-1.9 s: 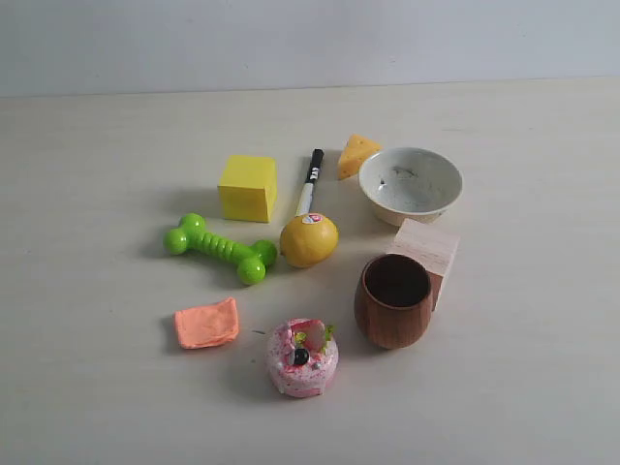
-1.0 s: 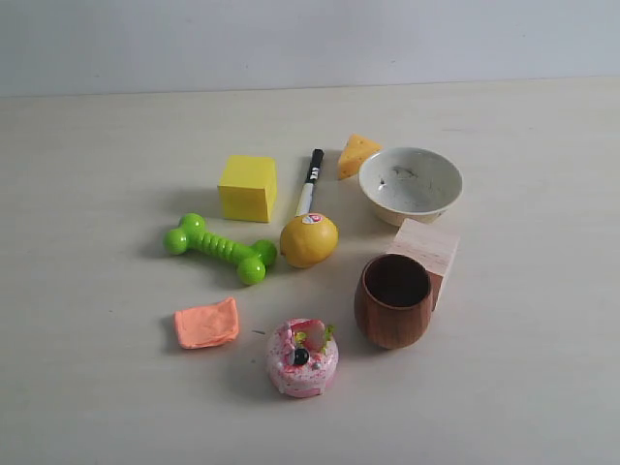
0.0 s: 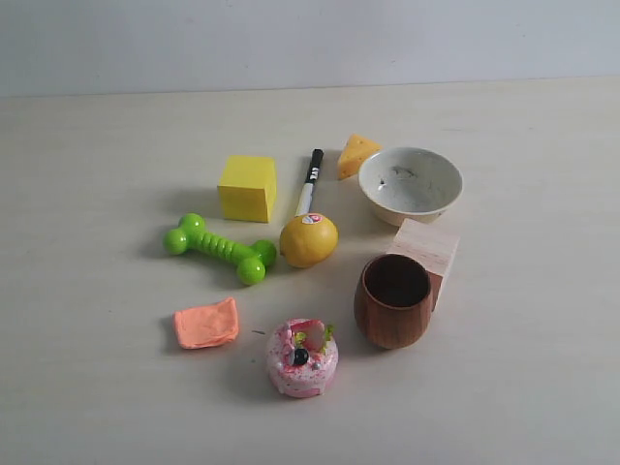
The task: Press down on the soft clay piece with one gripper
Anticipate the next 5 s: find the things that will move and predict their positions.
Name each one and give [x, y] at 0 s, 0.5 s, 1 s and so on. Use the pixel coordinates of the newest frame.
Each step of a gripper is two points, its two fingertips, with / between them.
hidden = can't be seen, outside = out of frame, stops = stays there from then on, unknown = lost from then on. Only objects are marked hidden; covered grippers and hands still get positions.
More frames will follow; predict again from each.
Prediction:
robot's left gripper: outside outside [154, 187]/[154, 188] [162, 178]/[162, 178] [203, 246]/[204, 247] [200, 288]/[200, 289] [213, 305]/[213, 306] [189, 332]/[190, 333] [205, 328]/[206, 329] [208, 334]/[208, 335] [206, 341]/[207, 342]

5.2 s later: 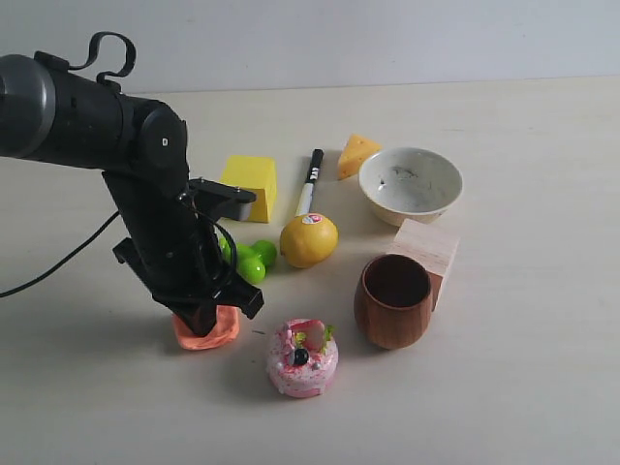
orange clay piece: [206, 325] [206, 325] [206, 325] [205, 325] [204, 325] [203, 324] [199, 320] [196, 317] stops
robot's left gripper: [206, 341]/[207, 342] [205, 342]/[206, 343] [194, 335]/[217, 347] [190, 333]/[222, 349] [191, 326]/[224, 342] [198, 328]/[211, 335] [193, 310]/[205, 317] [185, 314]/[210, 329] [194, 315]/[202, 320] [195, 297]/[202, 300] [136, 197]/[137, 197]

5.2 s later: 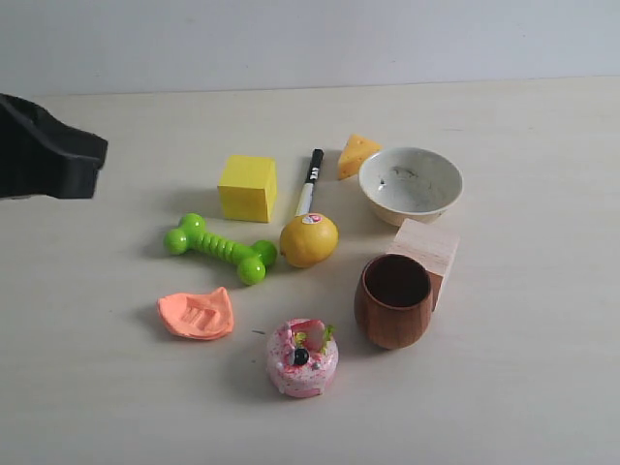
robot's left gripper: [87, 150]/[88, 150] outside outside outside outside outside stops

